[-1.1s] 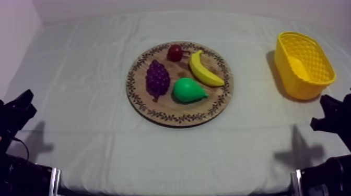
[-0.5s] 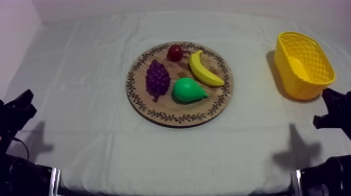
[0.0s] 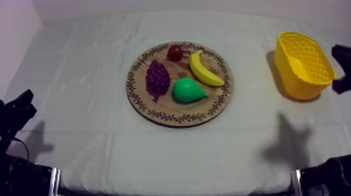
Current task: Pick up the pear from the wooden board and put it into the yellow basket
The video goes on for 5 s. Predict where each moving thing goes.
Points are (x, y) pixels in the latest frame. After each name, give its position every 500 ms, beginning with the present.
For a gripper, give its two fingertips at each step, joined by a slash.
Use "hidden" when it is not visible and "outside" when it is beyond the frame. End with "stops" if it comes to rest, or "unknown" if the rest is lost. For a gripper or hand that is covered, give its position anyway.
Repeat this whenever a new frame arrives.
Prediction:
green toy pear: (189, 90) (189, 90) (189, 90) (189, 90) (189, 90) (189, 90) (189, 90) (190, 91) (200, 89) (242, 73) (283, 57)
robot's right gripper: (331, 50)/(332, 50) (319, 1)/(320, 1) outside (236, 33)/(240, 26) (214, 69)/(226, 42) (192, 87)/(202, 60) (183, 100)/(193, 75) (178, 105)/(187, 84) (184, 98)/(191, 84) (221, 53)/(231, 41) (283, 29)/(296, 25)

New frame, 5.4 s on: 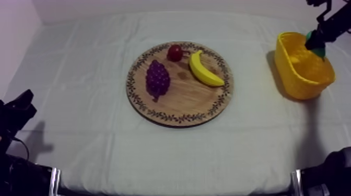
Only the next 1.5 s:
green toy pear: (316, 44) (298, 64) (297, 63) (304, 70)
robot's right gripper: (297, 45)/(310, 45) (298, 43)/(319, 45) (311, 32)/(320, 33) (326, 65)/(326, 65)

